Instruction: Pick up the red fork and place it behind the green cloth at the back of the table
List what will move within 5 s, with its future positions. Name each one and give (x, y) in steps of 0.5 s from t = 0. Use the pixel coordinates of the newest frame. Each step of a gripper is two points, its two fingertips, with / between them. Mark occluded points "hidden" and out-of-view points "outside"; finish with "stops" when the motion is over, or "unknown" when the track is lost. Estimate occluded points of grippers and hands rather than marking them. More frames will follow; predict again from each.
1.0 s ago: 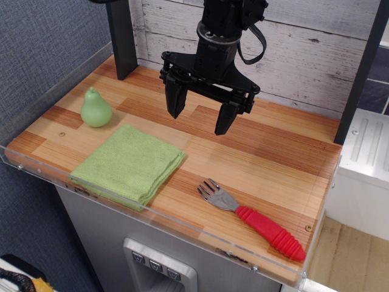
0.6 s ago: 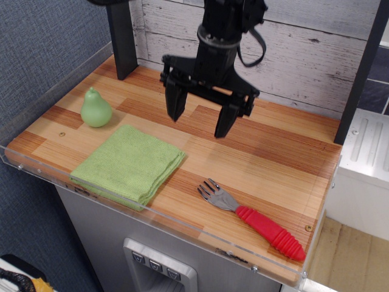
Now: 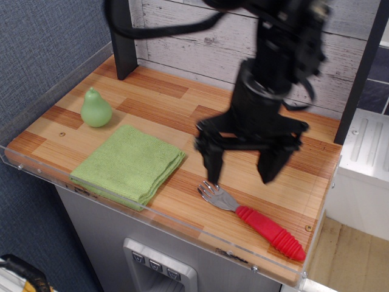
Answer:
red-handled fork: (254, 221) (254, 221) (254, 221) (253, 222) (248, 228) (247, 202) (239, 142) (206, 104) (179, 94) (171, 95) (167, 97)
black robot gripper: (214, 183)/(267, 182) (236, 221)/(273, 200) (245, 240)/(278, 212) (251, 248)/(277, 221) (252, 246)/(265, 230) (250, 219)/(263, 203) (241, 156)/(254, 142) (209, 117)/(221, 104) (182, 105)/(193, 93) (174, 105)/(184, 93) (168, 105)/(181, 92)

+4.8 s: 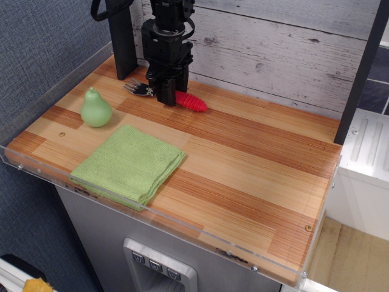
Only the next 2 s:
black robot gripper: (170, 105)/(181, 94) (164, 104)/(182, 88) (165, 88)/(190, 71) (132, 87)/(163, 85) (99, 87)/(135, 98)

